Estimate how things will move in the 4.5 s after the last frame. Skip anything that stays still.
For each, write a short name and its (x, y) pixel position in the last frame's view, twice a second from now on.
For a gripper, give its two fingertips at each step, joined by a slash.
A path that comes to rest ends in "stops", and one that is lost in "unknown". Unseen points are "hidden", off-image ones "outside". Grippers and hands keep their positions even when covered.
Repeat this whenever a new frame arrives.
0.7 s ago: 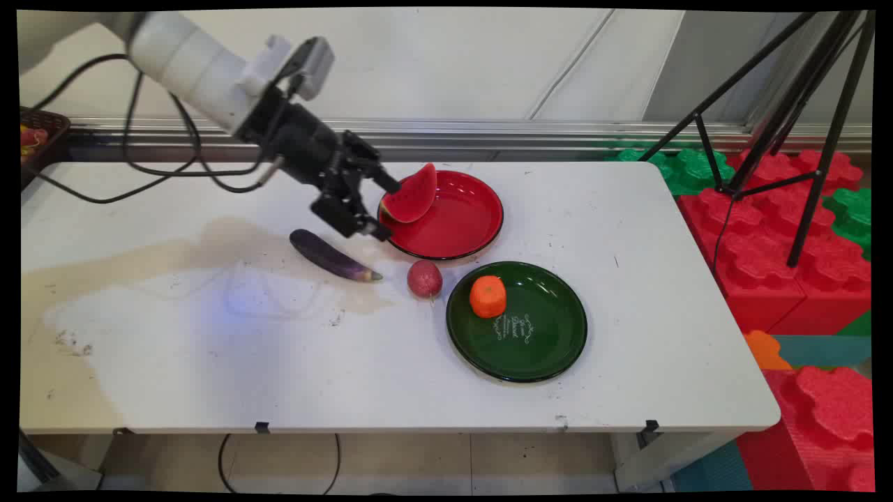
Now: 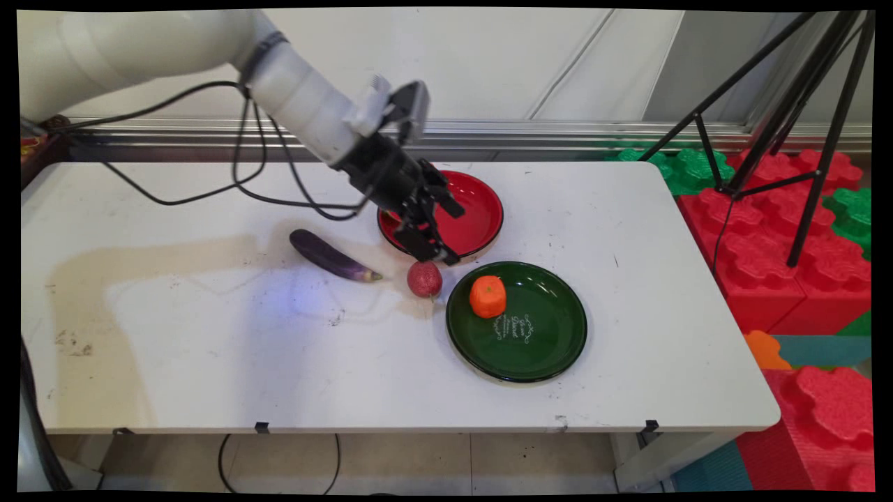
orange carrot piece: (487, 296) (487, 296) (487, 296) (488, 296) (490, 296) (492, 293) (489, 283) (467, 269) (422, 266) (371, 269)
black robot gripper: (455, 261)/(462, 213) (469, 285)/(476, 239) (481, 307)/(488, 264) (478, 314)/(486, 275) (481, 313)/(486, 280) (486, 308)/(490, 279) (483, 297)/(487, 268) (461, 286)/(465, 254) (415, 284)/(420, 251) (364, 287)/(368, 252)

